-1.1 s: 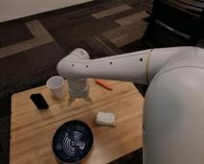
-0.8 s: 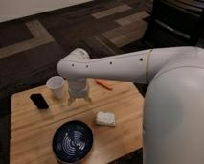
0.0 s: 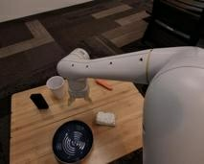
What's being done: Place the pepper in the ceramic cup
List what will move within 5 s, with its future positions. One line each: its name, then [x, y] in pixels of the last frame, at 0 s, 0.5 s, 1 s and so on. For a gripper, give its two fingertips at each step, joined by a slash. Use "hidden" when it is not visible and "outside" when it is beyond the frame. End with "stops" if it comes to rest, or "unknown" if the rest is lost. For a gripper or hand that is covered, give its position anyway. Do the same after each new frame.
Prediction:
robot gripper: [69, 106]/[92, 103] [69, 106]/[92, 103] [69, 106]/[92, 103] [69, 106]/[92, 103] [70, 106]/[93, 102] [85, 96]/[104, 88] [92, 91]/[107, 80] [95, 88]/[106, 80] [98, 86]/[106, 79] [98, 86]/[104, 79] [97, 86]/[101, 80]

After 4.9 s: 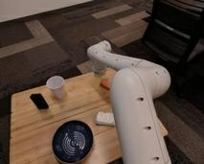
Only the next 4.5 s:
orange-red pepper: [104, 85] [103, 83] [99, 77] [79, 71] [55, 74] [50, 78] [51, 80] [52, 82] stops
robot gripper: [97, 86]/[102, 80] [96, 84]/[99, 79] [92, 78]/[95, 74] [68, 75]/[70, 70] [44, 79]/[46, 73] [38, 83]/[41, 77] [39, 84]/[42, 78] [41, 84]/[43, 79] stops

